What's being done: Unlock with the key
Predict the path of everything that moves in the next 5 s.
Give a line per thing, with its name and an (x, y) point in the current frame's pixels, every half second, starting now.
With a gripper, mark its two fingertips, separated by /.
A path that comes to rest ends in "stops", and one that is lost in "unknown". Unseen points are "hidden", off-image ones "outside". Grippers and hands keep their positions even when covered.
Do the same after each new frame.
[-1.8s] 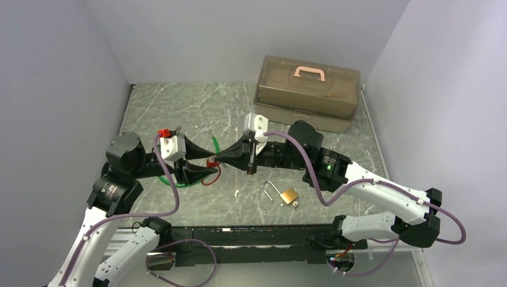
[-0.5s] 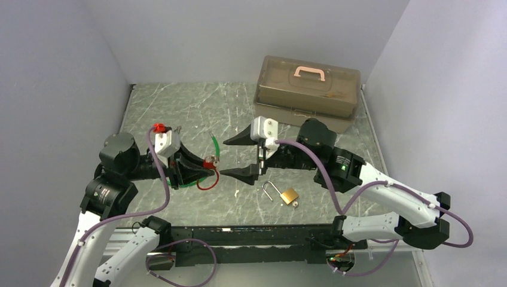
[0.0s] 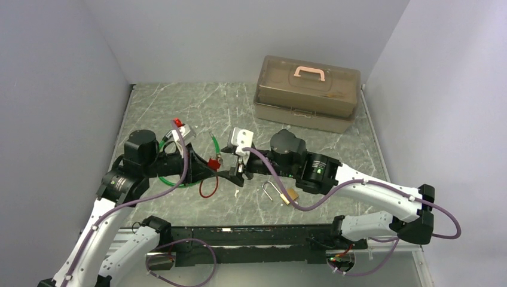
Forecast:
red cable lock with key: (211, 175) (212, 176) (213, 179) (214, 183) (215, 184) stops
robot's left gripper: (216, 170)/(217, 172) (217, 172)/(218, 174) (216, 175)/(217, 176) (219, 180)/(219, 182) (220, 181)/(220, 183) (219, 182)/(219, 184) (218, 182)/(218, 185) (217, 182)/(217, 184) (216, 183)/(216, 186) (216, 183)/(216, 186) (216, 177)/(216, 192)
robot's right gripper: (216, 172)/(221, 151) (219, 166)/(225, 148) (247, 132)/(256, 122) (233, 178)/(235, 161) (223, 178)/(221, 166) (219, 169)/(218, 166) (219, 173)/(218, 167) (216, 181)/(215, 177) (217, 181)/(215, 171) (215, 178)/(214, 171) (215, 175)/(215, 173)

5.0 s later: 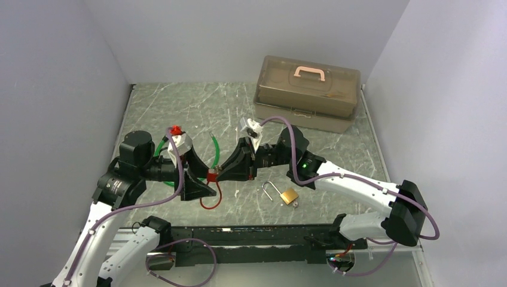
red cable lock with key: (212, 186) (212, 186) (211, 187) (213, 195) stops
robot's left gripper: (217, 176)/(216, 192) (216, 178)/(216, 181) (215, 180)/(215, 182) (218, 187)/(218, 188) stops
robot's right gripper: (215, 175)/(215, 173) (215, 178)/(215, 175) (220, 169)/(220, 161) (220, 171)/(219, 165) (221, 176)/(220, 172) (218, 174)/(218, 173) (219, 174)/(219, 174) (220, 173)/(220, 172) (223, 173)/(222, 165) (220, 180)/(219, 177) (219, 179)/(219, 178)

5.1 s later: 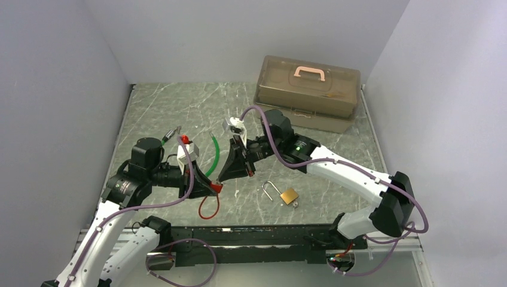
red cable lock with key: (212, 197) (206, 196) (203, 199) (194, 188) (194, 170) (196, 152) (202, 152) (212, 173) (214, 180) (212, 184) (211, 187)
robot's left gripper: (217, 190)/(217, 192) (212, 188)/(213, 190) (210, 193)/(210, 195) (201, 181)/(202, 183) (196, 164)/(197, 166) (196, 153)/(197, 155) (198, 143)/(199, 145) (216, 173)/(216, 175) (220, 178)/(220, 180) (221, 181)/(221, 183) (218, 185)/(218, 187)
robot's right gripper: (218, 179)/(218, 179) (216, 182)/(216, 181) (213, 187)/(213, 187) (206, 177)/(206, 177) (202, 164)/(202, 164) (203, 158)/(204, 158) (213, 162)/(223, 153) (231, 172)/(232, 142) (226, 189)/(223, 160) (216, 184)/(216, 173) (217, 187)/(215, 178)

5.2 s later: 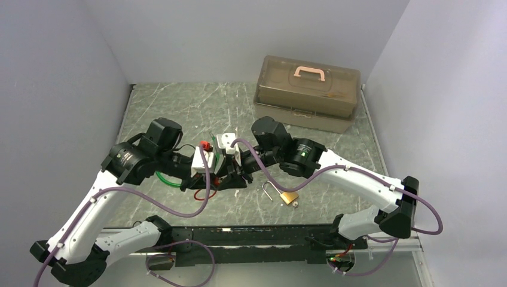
red cable lock with key: (210, 187) (205, 189) (206, 185) (206, 184) (205, 184) (202, 181) hidden hidden hidden (208, 174) (212, 178)
robot's left gripper: (218, 185)/(218, 187) (213, 184)/(213, 186) (214, 178)/(214, 180) (214, 180)/(214, 183) (213, 179)/(213, 182) (210, 176)/(210, 178) (206, 173)/(206, 175) (201, 162)/(202, 164) (202, 157)/(202, 159) (214, 168)/(214, 171) (219, 175)/(219, 178)
robot's right gripper: (218, 187)/(216, 178) (219, 182)/(219, 181) (215, 186)/(213, 170) (223, 175)/(223, 153) (221, 172)/(220, 161) (213, 175)/(213, 171) (210, 168)/(210, 168) (206, 159)/(206, 159) (198, 156)/(211, 152) (227, 160)/(234, 139) (228, 188)/(223, 159)

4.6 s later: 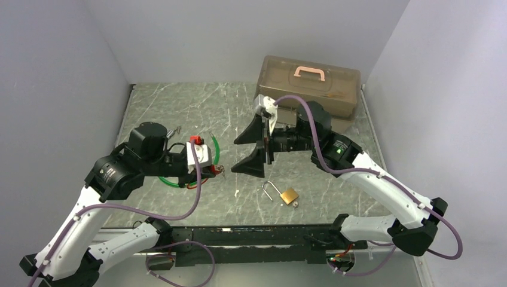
red cable lock with key: (208, 174) (213, 180) (211, 182) (209, 185) (208, 183) (207, 178) (206, 181) (203, 182) (200, 180) (203, 178) (207, 175)
robot's left gripper: (215, 171)/(215, 173) (220, 176)/(220, 178) (220, 176)/(220, 179) (218, 164)/(218, 192) (203, 170)/(205, 196) (208, 177)/(208, 177) (211, 181)/(211, 181) (207, 186)/(207, 186) (207, 182)/(207, 182) stops
robot's right gripper: (231, 168)/(234, 143) (226, 189)/(221, 162) (221, 179)/(219, 170) (219, 180)/(218, 177) (219, 177)/(218, 174) (217, 173)/(217, 169) (220, 175)/(220, 172) (213, 173)/(212, 154) (209, 182)/(207, 159) (209, 175)/(208, 170) (214, 174)/(214, 169)

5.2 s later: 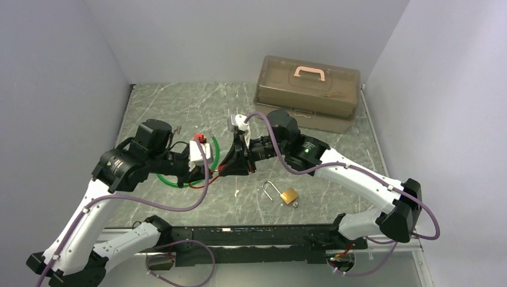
red cable lock with key: (209, 174) (210, 169) (207, 171) (212, 174) (222, 170) (222, 175) stops
robot's left gripper: (211, 176)/(211, 176) (207, 182)/(207, 188) (189, 146)/(198, 176) (151, 117)/(175, 137) (159, 132)/(180, 149) (165, 155)/(185, 168) (154, 141)/(176, 149) (164, 146)/(183, 153) (160, 139)/(180, 145) (167, 145)/(187, 151) (165, 138)/(186, 144)
robot's right gripper: (220, 171)/(220, 167) (218, 159)/(218, 155) (222, 164)/(222, 160) (236, 171)/(237, 168) (237, 159)/(238, 157) (237, 168)/(250, 158) (282, 128)/(304, 128) (336, 141)/(357, 151) (330, 143)/(352, 150) (325, 139)/(347, 144) (327, 138)/(349, 143)

